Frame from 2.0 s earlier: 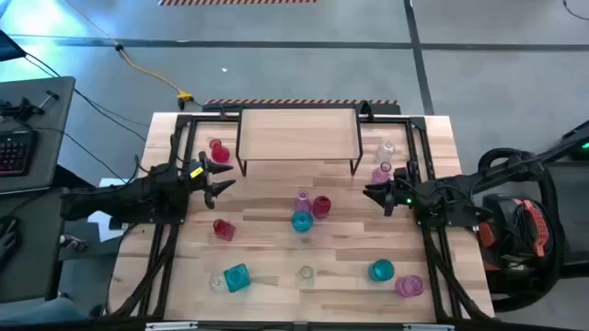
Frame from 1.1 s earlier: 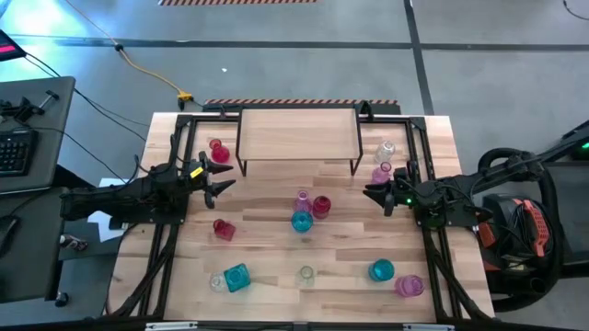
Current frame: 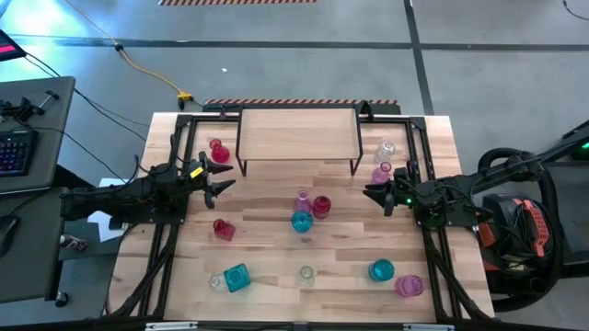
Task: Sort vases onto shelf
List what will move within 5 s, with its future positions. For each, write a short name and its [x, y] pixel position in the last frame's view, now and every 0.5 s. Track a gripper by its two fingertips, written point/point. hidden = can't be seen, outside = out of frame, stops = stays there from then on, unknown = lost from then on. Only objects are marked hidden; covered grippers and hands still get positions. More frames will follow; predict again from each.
robot's right gripper: [363, 192]/[365, 188] [363, 192]/[365, 188] [363, 192]/[365, 188] [363, 192]/[365, 188] [363, 190]/[365, 186] [363, 191]/[365, 187] [372, 171]/[370, 169] [348, 171]/[351, 168] [331, 189]/[337, 186] [326, 197]/[333, 195] [323, 200]/[331, 198]

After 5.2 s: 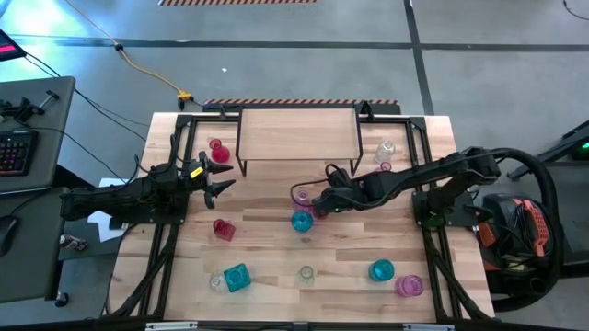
red cylindrical glass vase: [321, 207] [321, 207] [321, 207] [322, 208] [321, 204] [323, 181] [336, 142] [344, 115] stops
robot's right gripper: [323, 200]/[331, 198] [323, 200]/[329, 197] [326, 198]/[326, 198] [326, 200]/[327, 200] [327, 197]/[327, 197] [324, 173]/[324, 173] [343, 128]/[343, 128] [353, 99]/[353, 99] [346, 105]/[346, 105] stops

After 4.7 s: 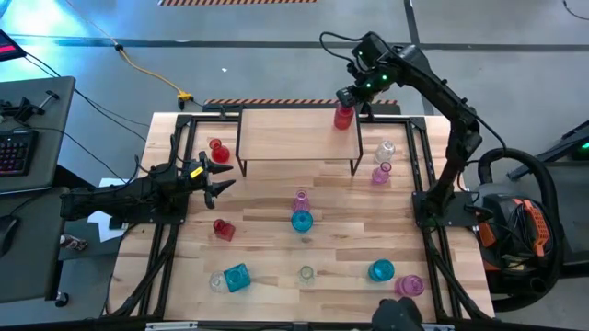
robot's right gripper: [348, 103]/[348, 103] [347, 103]/[347, 103] [347, 101]/[347, 101] [346, 102]/[347, 102] [345, 101]/[347, 100] [344, 100]/[347, 98] [345, 99]/[348, 97] [352, 97]/[355, 95] [372, 97]/[374, 94] [399, 101]/[401, 98] [393, 137]/[394, 134]

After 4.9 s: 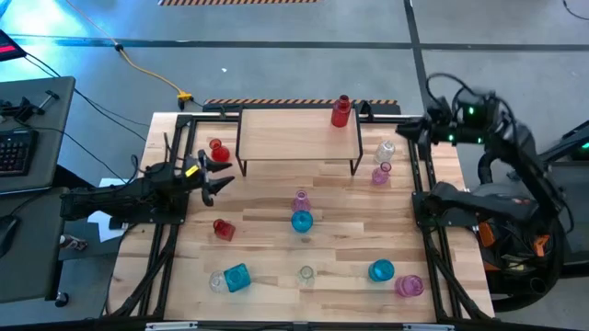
robot's left gripper: [233, 166]/[235, 177] [232, 165]/[232, 174] [216, 148]/[212, 155] [209, 132]/[206, 135] [231, 130]/[229, 135] [257, 131]/[257, 139] [290, 156]/[290, 169] [300, 176]/[300, 188] [302, 180]/[302, 192] [300, 188]/[300, 201] [300, 188]/[299, 201]
robot's right gripper: [394, 131]/[396, 129] [390, 145]/[391, 143] [385, 141]/[386, 140] [386, 139]/[387, 138] [386, 139]/[387, 137] [386, 139]/[387, 138] [385, 141]/[386, 139] stops

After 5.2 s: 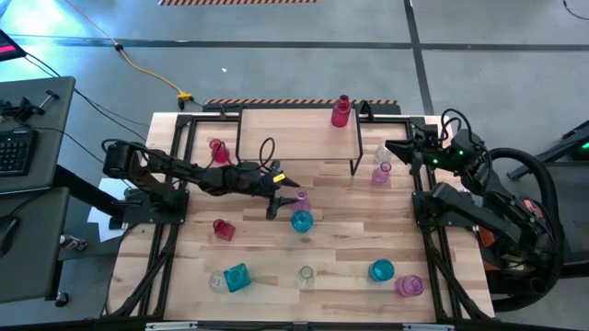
pink ribbed glass vase: [302, 202] [302, 202] [302, 202] [302, 198] [301, 194] [302, 187] [307, 160] [310, 126] [311, 110] [312, 115] [310, 115]
robot's left gripper: [300, 187]/[299, 200] [303, 189]/[302, 202] [307, 190]/[307, 202] [306, 192]/[306, 198] [306, 188]/[306, 193] [310, 176]/[310, 181] [314, 152]/[315, 157] [310, 107]/[312, 113] [314, 98]/[316, 103] stops

